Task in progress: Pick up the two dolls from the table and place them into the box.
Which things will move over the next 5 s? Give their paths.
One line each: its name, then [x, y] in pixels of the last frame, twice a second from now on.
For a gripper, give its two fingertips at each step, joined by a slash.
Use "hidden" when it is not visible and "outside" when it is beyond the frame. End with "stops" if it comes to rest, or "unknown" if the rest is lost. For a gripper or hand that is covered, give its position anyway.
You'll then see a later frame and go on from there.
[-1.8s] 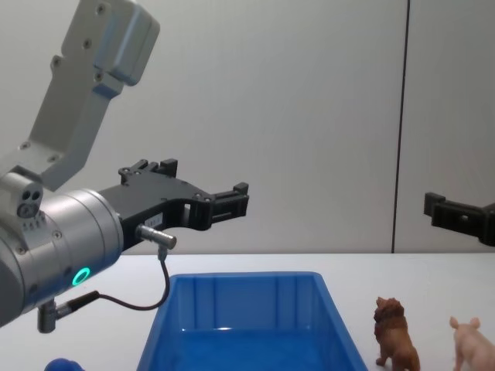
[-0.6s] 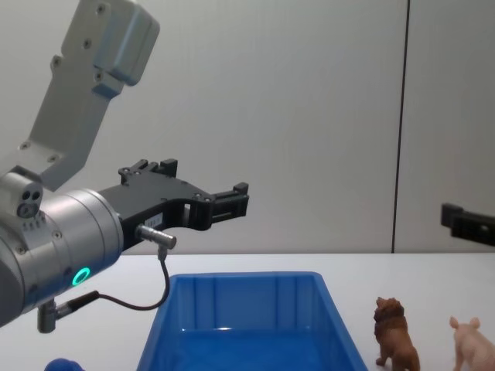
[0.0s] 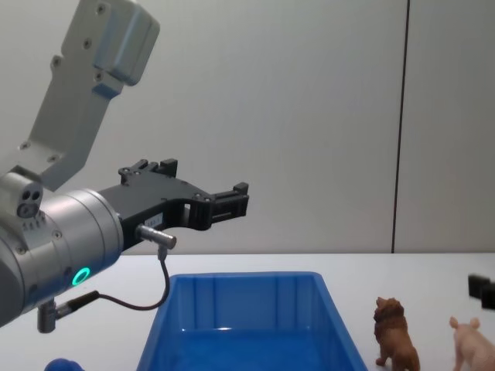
pink toy pig: [477, 352] [477, 352] [477, 352] [473, 350] [464, 316] [444, 260] [382, 225] [319, 277] [255, 329] [217, 361] [217, 361]
right gripper: [474, 285]/[493, 271] [468, 333]/[493, 318] [462, 364]/[493, 350] [462, 368]/[493, 357] [458, 332]/[492, 323] [438, 275]/[475, 266] [385, 230]/[424, 220] [367, 237]/[414, 225] [350, 245]/[404, 230] [345, 266]/[404, 250] [361, 308]/[419, 293]

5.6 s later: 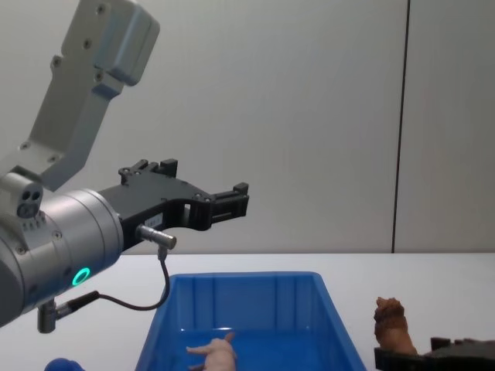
pink toy pig: [217, 361] [217, 361] [217, 361] [217, 361] [211, 362] stops
brown toy lion: [396, 339] [395, 328] [386, 306] [350, 237] [290, 314] [254, 360] stops
left gripper: [170, 165]/[242, 189] [170, 165]/[242, 189] [170, 165]/[242, 189] [170, 165]/[242, 189] [170, 165]/[242, 189] [170, 165]/[242, 189] [170, 165]/[242, 189] [140, 178]/[212, 203] [104, 224]/[177, 248] [68, 277]/[142, 300] [32, 330]/[107, 351]
right gripper: [381, 359]/[437, 346] [388, 343]/[427, 333] [387, 316]/[412, 308] [352, 247]/[376, 237] [303, 245]/[343, 235] [290, 244]/[345, 233] [340, 254]/[397, 239] [364, 258]/[421, 244] [369, 259]/[426, 245] [372, 260]/[428, 245] [374, 260]/[430, 246]

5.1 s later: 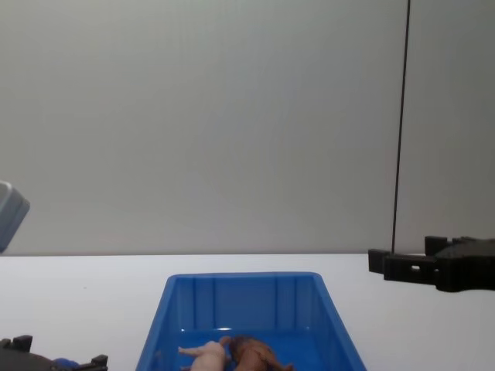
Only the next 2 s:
blue toy figure: [64, 369] [63, 369] [99, 359] [159, 342] [220, 326]
left gripper: [25, 341]/[101, 362] [39, 357]/[93, 368] [74, 333]/[120, 343] [123, 282]/[171, 295] [172, 231]/[222, 248]

